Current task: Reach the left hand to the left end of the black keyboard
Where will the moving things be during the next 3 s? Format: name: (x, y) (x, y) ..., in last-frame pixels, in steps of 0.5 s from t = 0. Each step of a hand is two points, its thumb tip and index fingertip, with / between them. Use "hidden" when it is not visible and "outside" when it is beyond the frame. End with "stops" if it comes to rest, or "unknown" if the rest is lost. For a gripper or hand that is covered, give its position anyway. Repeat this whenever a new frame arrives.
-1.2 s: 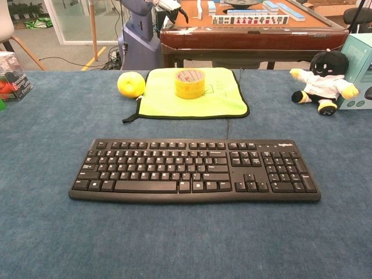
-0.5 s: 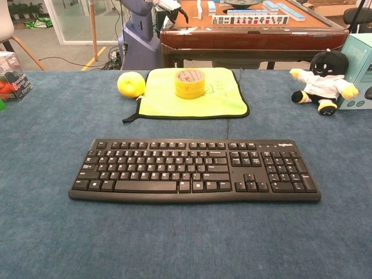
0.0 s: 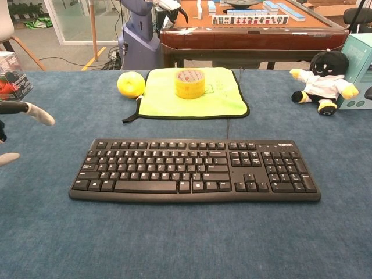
left hand: (19, 155)/(53, 123) (53, 149)/(86, 124) (58, 151)/(89, 131) (62, 156)/(91, 140) (69, 158)/(98, 144) (73, 152)/(102, 137) (74, 141)/(104, 124)

